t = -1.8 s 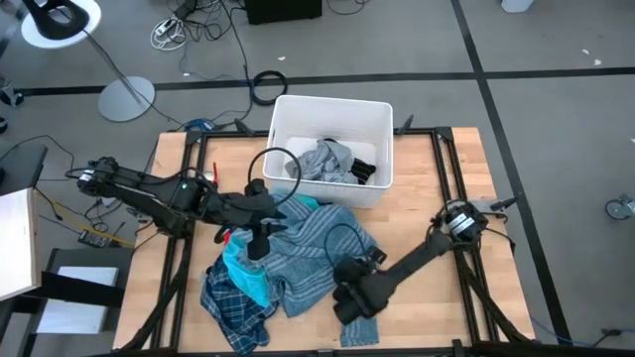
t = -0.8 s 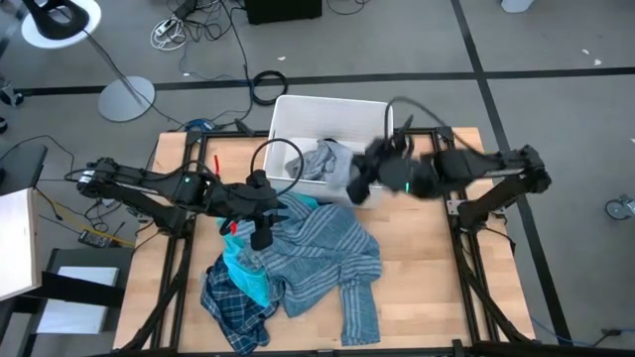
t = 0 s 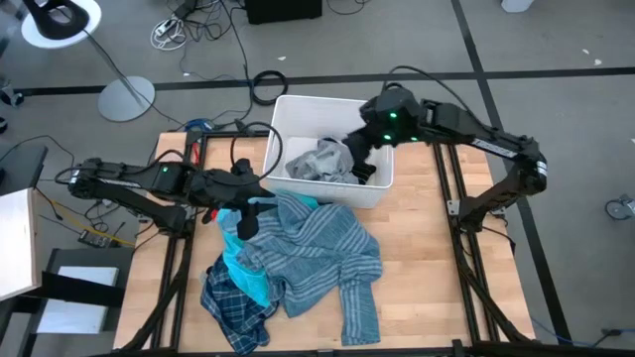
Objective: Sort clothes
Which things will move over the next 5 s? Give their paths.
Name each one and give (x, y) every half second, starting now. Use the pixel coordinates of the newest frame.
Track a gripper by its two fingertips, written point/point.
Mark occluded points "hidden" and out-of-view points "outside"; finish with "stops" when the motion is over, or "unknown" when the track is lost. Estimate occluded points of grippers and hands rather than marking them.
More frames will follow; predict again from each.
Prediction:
blue striped sweater: (316, 258) (316, 258) (316, 258) (316, 257) (325, 236) (331, 181) (299, 130) (306, 145) (312, 160) (317, 173) (322, 167)
robot's left gripper: (275, 195)/(277, 205) (287, 213)/(287, 223) (299, 227)/(299, 237) (302, 235)/(302, 238) (331, 204)/(331, 204) (329, 91)/(329, 91) outside (345, 55)/(345, 55) (349, 122)/(349, 123) (341, 138)/(345, 143) (312, 124)/(318, 129)
robot's right gripper: (341, 143)/(346, 138) (390, 195)/(395, 189) (400, 255)/(404, 247) (419, 317)/(423, 310) (421, 301)/(425, 294) (408, 302)/(410, 296) (397, 291)/(400, 285) (395, 257)/(399, 253) (399, 239)/(402, 234) (411, 228)/(412, 222) (422, 231)/(421, 224)

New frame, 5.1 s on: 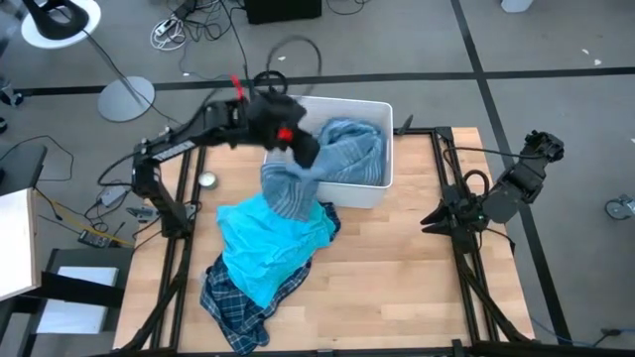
blue striped sweater: (323, 166) (323, 166) (323, 167) (323, 165) (337, 160) stops
robot's left gripper: (310, 135)/(317, 140) (302, 167)/(308, 174) (290, 181)/(296, 188) (288, 181)/(289, 181) (308, 136)/(308, 136) (334, 116)/(334, 117) (344, 158)/(348, 163) (341, 143)/(346, 150) (337, 139)/(342, 146) (295, 201)/(304, 208) (280, 240)/(287, 246)
robot's right gripper: (423, 231)/(421, 225) (424, 234)/(422, 227) (424, 234)/(422, 227) (424, 234)/(422, 227) (422, 231)/(421, 224) (415, 215)/(415, 209) (411, 202)/(412, 197) (407, 201)/(409, 196) (411, 219)/(411, 213) (414, 229)/(413, 222) (416, 234)/(414, 228)

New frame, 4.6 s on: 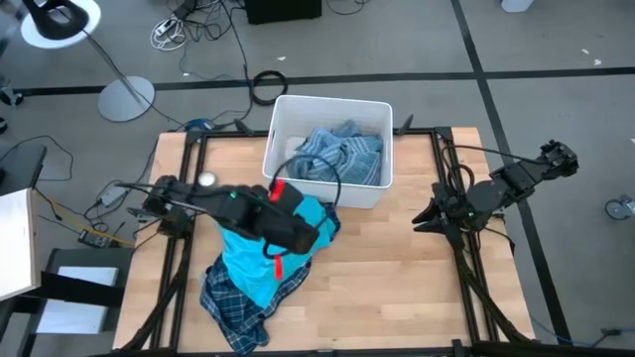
turquoise shorts: (270, 243) (276, 240) (281, 237) (315, 197) (349, 140) (315, 124) (314, 138) (315, 144) stops
robot's left gripper: (293, 209)/(301, 215) (284, 245)/(291, 250) (297, 249)/(297, 249) (326, 161)/(326, 161) (313, 24)/(313, 24) (325, 59)/(325, 59) (334, 127)/(334, 127) (337, 161)/(340, 163) (350, 155)/(356, 158) (345, 133)/(352, 137) (313, 177)/(321, 184)
robot's right gripper: (414, 230)/(413, 224) (417, 236)/(415, 229) (417, 236)/(415, 230) (416, 235)/(414, 228) (411, 234)/(409, 227) (404, 222)/(403, 215) (398, 216)/(399, 210) (392, 220)/(393, 214) (393, 223)/(394, 217) (397, 234)/(396, 227) (380, 249)/(379, 242)

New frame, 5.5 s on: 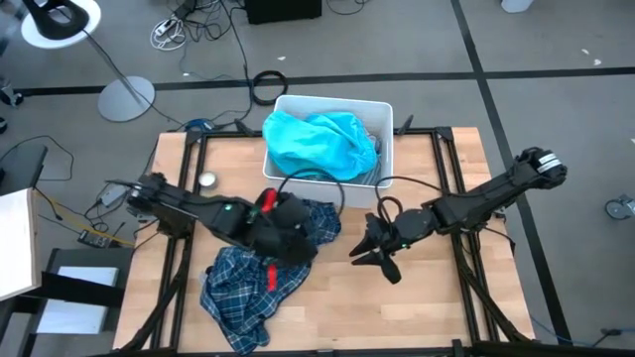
gray garment with white tag: hidden (288, 221) (294, 212) (301, 203) (314, 185) (332, 152) (344, 163) stops
navy garment: (273, 231) (273, 231) (274, 230) (275, 230) (276, 229) (276, 229) (280, 224) (293, 199) (307, 174) (306, 169) (306, 164)
robot's left gripper: (305, 213)/(311, 222) (270, 212)/(272, 218) (247, 206)/(248, 210) (248, 211)/(248, 216) (259, 218)/(261, 224) (270, 240)/(272, 243) (287, 245)/(287, 245) (309, 226)/(309, 226) (308, 128)/(308, 128) (299, 39)/(299, 39) (312, 98)/(313, 99)
robot's right gripper: (353, 264)/(351, 257) (313, 252)/(313, 245) (289, 233)/(291, 227) (296, 230)/(297, 230) (306, 161)/(306, 161) (332, 121)/(332, 120) (354, 134)/(358, 127) (413, 140)/(418, 130) (428, 179)/(430, 169) (391, 222)/(392, 215) (382, 237)/(382, 230)

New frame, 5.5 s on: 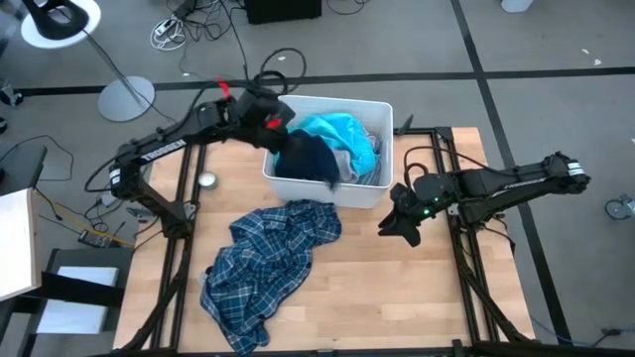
blue plaid shirt: (261, 271) (261, 271) (261, 271) (261, 271) (265, 271) (272, 275) (288, 260) (315, 176) (317, 184) (315, 201) (315, 201)
robot's left gripper: (304, 145)/(309, 149) (267, 167)/(272, 173) (265, 214)/(269, 221) (252, 249)/(255, 257) (249, 269)/(252, 275) (276, 267)/(276, 267) (302, 192)/(302, 192) (323, 46)/(323, 46) (321, 71)/(321, 71) (333, 154)/(333, 155) (332, 154)/(336, 160)
robot's right gripper: (379, 234)/(379, 228) (373, 244)/(373, 237) (336, 256)/(334, 246) (306, 262)/(305, 252) (313, 254)/(312, 244) (353, 239)/(353, 232) (394, 212)/(395, 208) (397, 210)/(399, 206) (401, 218)/(403, 214) stops

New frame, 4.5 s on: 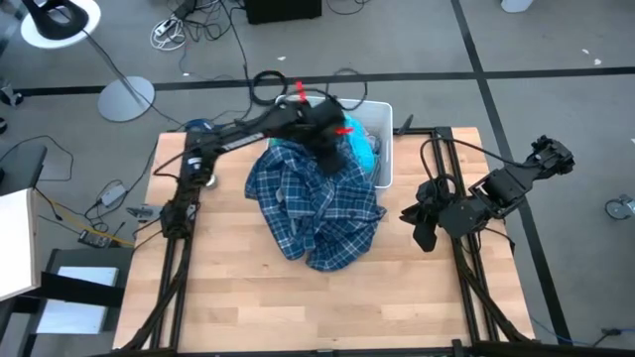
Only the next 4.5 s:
blue plaid shirt: (315, 201) (315, 201) (310, 199) (305, 197) (302, 192) (306, 177) (310, 161) (310, 175) (310, 187) (319, 192)
robot's left gripper: (333, 154)/(333, 155) (332, 154)/(336, 160) (308, 137)/(312, 145) (263, 161)/(263, 172) (260, 187)/(261, 201) (268, 192)/(268, 205) (266, 205)/(265, 214) (253, 201)/(251, 210) (236, 191)/(232, 200) (238, 197)/(236, 205)
robot's right gripper: (401, 218)/(403, 214) (399, 216)/(402, 212) (379, 244)/(384, 234) (338, 244)/(345, 232) (313, 251)/(313, 250) (301, 194)/(301, 194) (318, 86)/(318, 86) (321, 109)/(321, 108) (316, 166)/(317, 166) (334, 172)/(334, 172)

